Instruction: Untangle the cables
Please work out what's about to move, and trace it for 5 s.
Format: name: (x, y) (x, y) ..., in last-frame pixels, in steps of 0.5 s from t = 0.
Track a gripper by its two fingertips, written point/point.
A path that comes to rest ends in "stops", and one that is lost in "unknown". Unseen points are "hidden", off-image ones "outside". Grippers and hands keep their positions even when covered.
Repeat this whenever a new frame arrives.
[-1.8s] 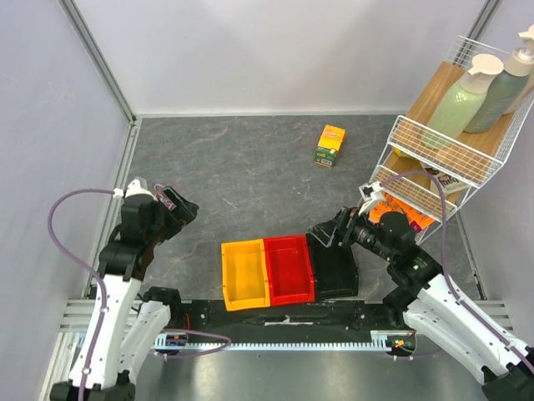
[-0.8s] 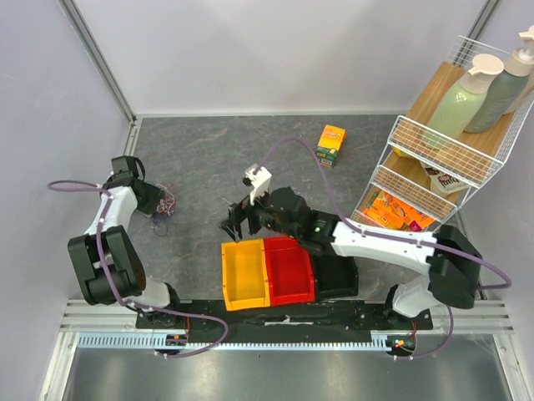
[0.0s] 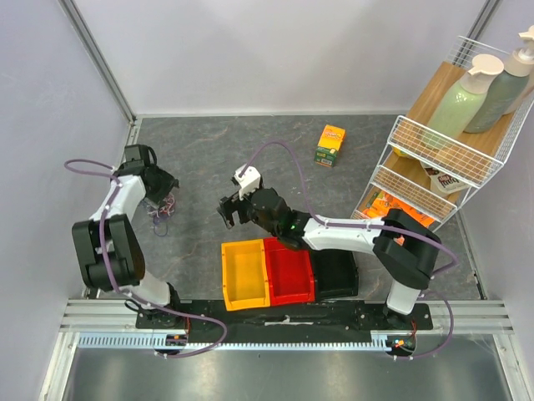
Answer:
white cable: (162, 205) (162, 204) (163, 201) (207, 192) (232, 189) (238, 190) (242, 181) (255, 141) (276, 128) (308, 208) (326, 248)
long red cable: (164, 204) (164, 203) (164, 201) (207, 193) (231, 190) (237, 190) (240, 193) (241, 193) (239, 190) (242, 190) (244, 190)
white cable: (161, 206) (161, 206) (162, 204) (205, 195) (230, 192) (236, 192) (237, 194) (236, 195) (233, 195) (236, 195) (239, 195)
thin red cable: (165, 201) (165, 201) (166, 198) (209, 192) (233, 190) (239, 190) (244, 192) (247, 192) stops
purple cable bundle: (159, 214) (159, 213) (158, 209) (200, 198) (226, 195) stops
robot's left gripper: (166, 202)/(176, 188) (181, 200)/(187, 192) (147, 221)/(155, 202) (202, 197)/(202, 197) (232, 190)/(232, 190) (234, 192)/(234, 192) (230, 198)/(231, 198) (227, 198)/(227, 198) (223, 199)/(223, 199) (229, 199)/(229, 199) (229, 199)/(229, 199)
robot's right gripper: (218, 208)/(240, 192) (222, 198)/(244, 181) (224, 200)/(246, 184) (234, 190)/(256, 178) (241, 195)/(259, 187) (247, 181)/(251, 180) (257, 168)/(257, 168) (263, 113)/(263, 113) (300, 64)/(300, 64) (337, 184)/(337, 184) (340, 225)/(340, 225)

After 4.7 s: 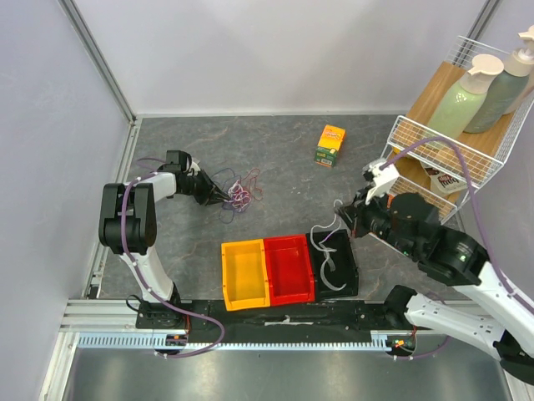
white cable: (327, 246) (325, 249) (327, 249) (327, 264) (329, 266) stops
long red cable: (244, 190) (244, 190) (244, 190) (244, 190) (245, 188) (245, 188) (245, 188) (245, 188) (244, 189) (244, 190) (248, 173)
robot's right gripper: (334, 208)/(334, 208) (352, 220)/(352, 220) (339, 236)/(339, 236) (329, 253)/(330, 253) (316, 243)/(336, 238) (328, 264)/(328, 264) (320, 259)/(334, 256) (283, 238)/(302, 229) (247, 184)/(265, 182) (263, 170)/(263, 170) (251, 158)/(251, 158)

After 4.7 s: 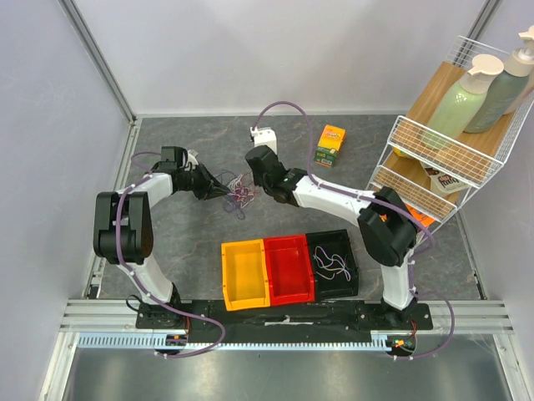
long red cable: (244, 190) (251, 156) (257, 122) (275, 90) (284, 67) (264, 122) (293, 194) (283, 218) (288, 235) (296, 242) (290, 261)
white cable: (240, 191) (236, 195) stops
thin red cable: (247, 191) (247, 191) (248, 190) (244, 182) (247, 177) (244, 180) stops
robot's left gripper: (229, 192)/(229, 192) (220, 198)/(220, 198) (216, 199)/(216, 199) stops
robot's right gripper: (260, 170)/(260, 170) (258, 115)/(258, 115) (268, 40)/(268, 40) (283, 9)/(283, 9) outside (299, 86)/(299, 86) (300, 157)/(300, 157) (298, 201)/(298, 201) (301, 209)/(301, 209) (300, 218)/(300, 218) (292, 242)/(292, 242)

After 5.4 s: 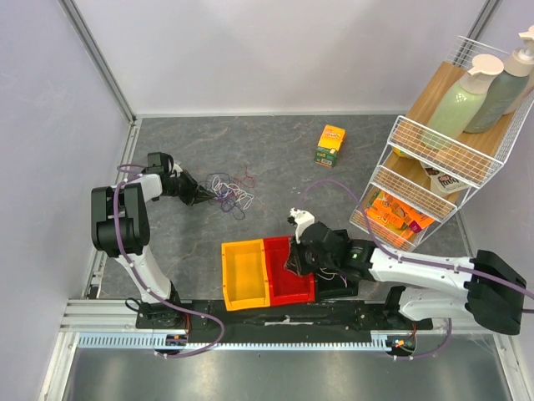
white cable: (232, 194) (232, 194) (232, 194) (232, 192) (233, 191) (245, 175) (257, 117) (249, 131) (241, 139) (236, 126) (248, 124)
thin red cable: (244, 180) hidden hidden hidden (240, 185) (243, 187) (265, 148) (272, 175) (267, 182) (255, 177) (253, 189)
robot's left gripper: (214, 196)/(214, 196) (215, 195)/(215, 195) (215, 194)/(215, 194) (215, 193)/(215, 193) (215, 193)/(215, 193) (208, 196)/(208, 196) (206, 198)/(206, 198) (199, 182)/(206, 172) (230, 176)/(239, 169) (242, 157)/(249, 149) (232, 168)/(233, 167)
robot's right gripper: (285, 266)/(285, 266) (277, 251)/(294, 240) (223, 186)/(240, 179) (239, 195)/(251, 189) (246, 193)/(246, 193) (257, 160)/(257, 160) (261, 97)/(261, 97) (247, 127)/(247, 127) (240, 111)/(240, 111) (235, 103)/(235, 103) (266, 86)/(266, 86)

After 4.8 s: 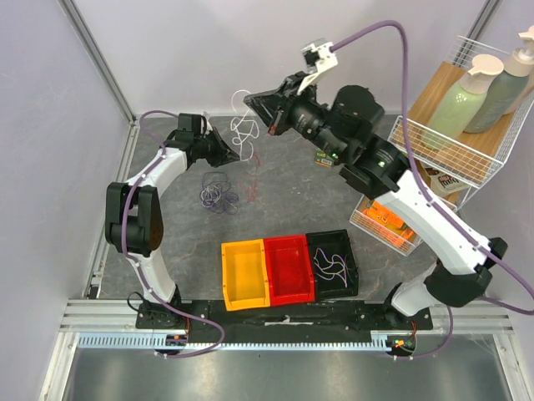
white cable: (244, 126) (254, 122) (252, 119) (252, 118) (274, 111) (322, 177) (325, 233) (332, 255) (330, 262) stops
thin red cable: (251, 180) (256, 202) (256, 189) (259, 197) (239, 199) (239, 191) (239, 191) (237, 189) (237, 189) (236, 182) (243, 178)
robot's left gripper: (239, 157)/(239, 157) (229, 180)/(239, 172) (236, 188)/(253, 188) (249, 192)/(261, 189) (225, 190)/(225, 190) (227, 179)/(227, 179) (227, 178)/(227, 178) (227, 178)/(227, 178) (226, 178)/(226, 178) (229, 175)/(229, 175) (239, 176)/(239, 176)
robot's right gripper: (246, 97)/(246, 97) (262, 87)/(262, 87) (254, 91)/(254, 91) (254, 91)/(254, 91) (287, 86)/(287, 86) (321, 157)/(321, 157) (331, 223)/(331, 223) (335, 247)/(335, 247) (332, 253)/(337, 252) (308, 239)/(324, 232) (249, 214)/(272, 202)

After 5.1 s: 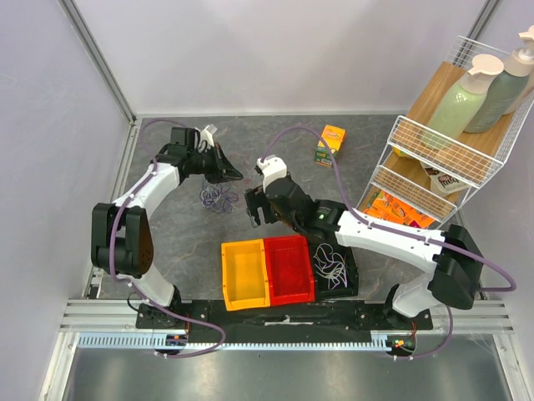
thin red cable: (244, 177) (246, 200) (244, 200) (244, 200) (246, 197) (252, 192) (267, 204) (280, 237) (288, 264) (289, 269) (289, 271)
robot's left gripper: (243, 177)/(243, 177) (243, 183)/(250, 179) (212, 170)/(219, 165) (210, 169)/(217, 164) (211, 169)/(217, 164) (212, 171)/(218, 165) (212, 171)/(218, 166) (212, 170)/(218, 165) (212, 172)/(218, 166) (212, 172)/(218, 167) (203, 173)/(210, 166)
robot's right gripper: (249, 209)/(272, 198) (256, 197)/(278, 188) (253, 205)/(265, 186) (254, 201)/(262, 181) (253, 194)/(255, 189) (258, 189)/(258, 189) (264, 200)/(264, 200) (286, 265)/(286, 265) (296, 266)/(296, 266) (292, 267)/(298, 258) (243, 219)/(255, 209)

